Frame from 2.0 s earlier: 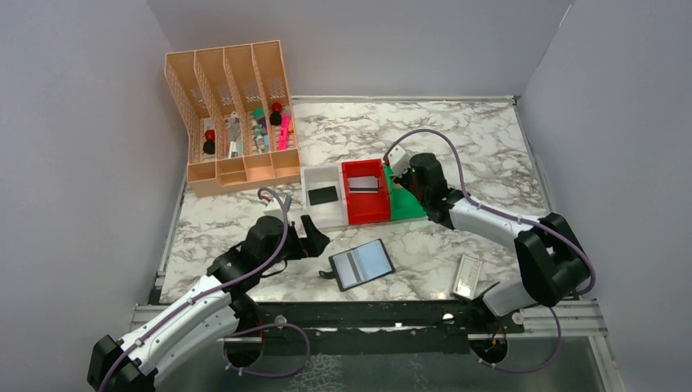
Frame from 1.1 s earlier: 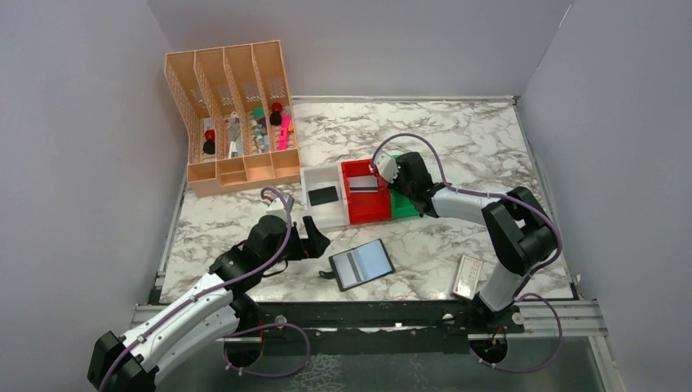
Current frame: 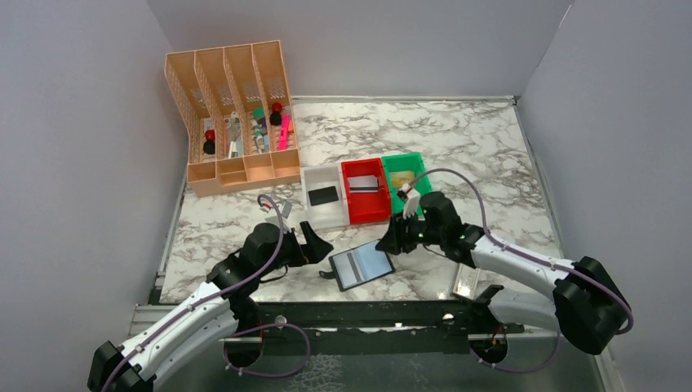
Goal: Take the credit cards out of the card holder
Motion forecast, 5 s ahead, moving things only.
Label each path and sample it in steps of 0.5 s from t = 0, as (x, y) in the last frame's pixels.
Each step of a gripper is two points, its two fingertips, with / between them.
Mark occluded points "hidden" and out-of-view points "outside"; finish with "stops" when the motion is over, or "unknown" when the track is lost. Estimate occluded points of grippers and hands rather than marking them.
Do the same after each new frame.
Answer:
robot's left gripper: (310, 249)/(332, 247) (311, 253)/(332, 250) (313, 255)/(334, 253) (317, 257)/(336, 256) (326, 261)/(344, 263) (330, 275)/(347, 278) (334, 273)/(344, 274) (337, 273)/(345, 274) (334, 267)/(344, 269) stops
robot's right gripper: (376, 246)/(382, 243) (358, 278)/(364, 274) (351, 272)/(356, 269) (354, 271)/(354, 271) (358, 269)/(360, 268) (357, 271)/(362, 270) (352, 272)/(356, 271) (351, 271)/(355, 270) (349, 269)/(354, 268) (347, 270)/(351, 269) (347, 269)/(347, 269)

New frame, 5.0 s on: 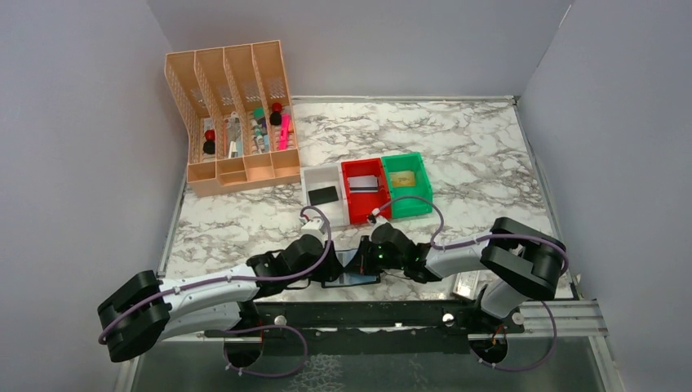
robot's left gripper: (333, 267)/(343, 269) (331, 265)/(342, 267) (326, 266)/(338, 268) (327, 267)/(336, 268) (330, 268)/(334, 269) (337, 265)/(340, 265) (344, 270)/(348, 271) (347, 271)/(351, 272) (360, 271)/(370, 275) (353, 267)/(365, 271) (346, 270)/(359, 274)
robot's right gripper: (347, 269)/(347, 269) (347, 268)/(347, 268) (347, 268)/(347, 268) (347, 269)/(347, 269) (346, 270)/(347, 270) (348, 271)/(349, 271) (347, 271)/(349, 272) (355, 262)/(361, 261) (370, 256)/(378, 256) (369, 261)/(376, 261) (363, 266)/(370, 266)

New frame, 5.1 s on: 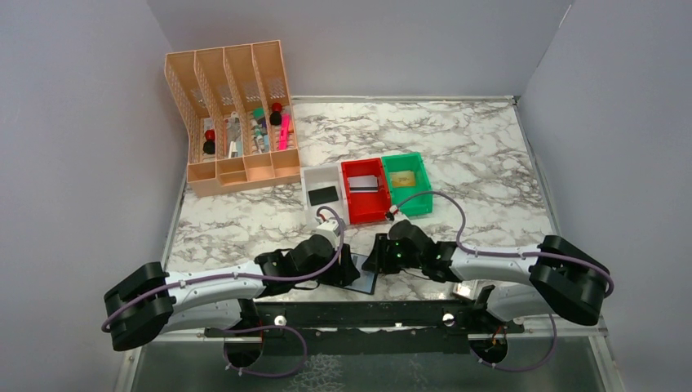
robot's left gripper: (346, 270)/(359, 274) (345, 271)/(359, 275) (344, 271)/(359, 275) (341, 270)/(356, 273) (342, 271)/(354, 273) (344, 273)/(352, 274) (333, 267)/(350, 270) (329, 261)/(347, 264) (334, 264)/(350, 267) stops
robot's right gripper: (364, 266)/(371, 266) (361, 268)/(367, 267) (356, 267)/(363, 266) (356, 266)/(362, 266) (355, 266)/(362, 266) (355, 260)/(362, 260) (359, 258)/(365, 258) (357, 267)/(363, 267) (358, 266)/(364, 266) (357, 268)/(363, 268) (347, 267)/(353, 266)

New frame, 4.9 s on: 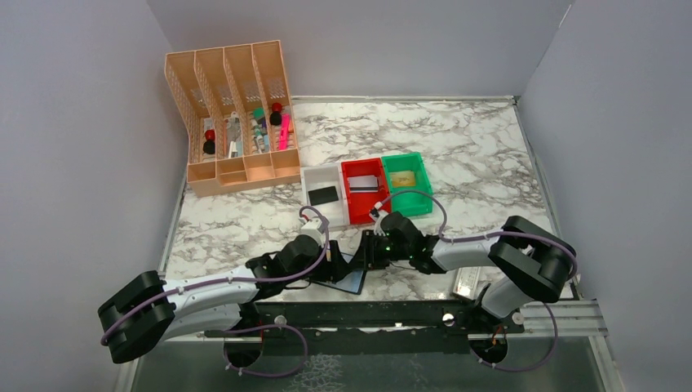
robot's left gripper: (335, 267)/(351, 269) (336, 268)/(347, 270) (335, 268)/(335, 268) (328, 269)/(328, 269) (324, 270)/(324, 270) (323, 267)/(323, 267) (327, 265)/(327, 265) (327, 266)/(327, 266) (325, 267)/(328, 267) (333, 273)/(334, 273) (333, 272)/(333, 272)
robot's right gripper: (348, 267)/(354, 267) (347, 266)/(353, 266) (347, 266)/(353, 266) (344, 264)/(350, 264) (345, 262)/(351, 262) (348, 262)/(355, 261) (338, 268)/(344, 266) (339, 269)/(345, 267) (335, 270)/(341, 269) (334, 270)/(339, 269) (341, 267)/(348, 265)

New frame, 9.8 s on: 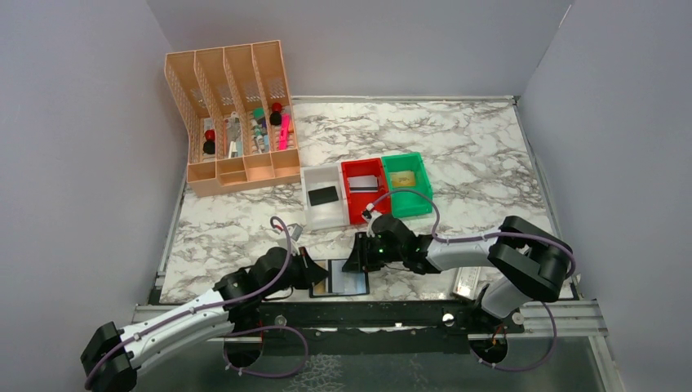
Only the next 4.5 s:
grey card with black stripe: (336, 276) (338, 276) (338, 274) (336, 271) (333, 266) (335, 258) (344, 249) (345, 251) (346, 253) (349, 242)
robot's left gripper: (328, 274)/(328, 274) (328, 274)/(328, 274) (332, 273)/(333, 273) (338, 276)/(339, 276) (330, 263)/(330, 263) (336, 262)/(336, 262) (344, 250)/(344, 250) (345, 251)/(345, 251) stops
robot's right gripper: (345, 268)/(351, 267) (345, 270)/(352, 269) (339, 273)/(345, 272) (339, 274)/(345, 273) (347, 270)/(354, 268) (357, 251)/(367, 249) (365, 246)/(371, 243) (358, 254)/(360, 253) (349, 251)/(349, 251) (352, 250)/(352, 250)

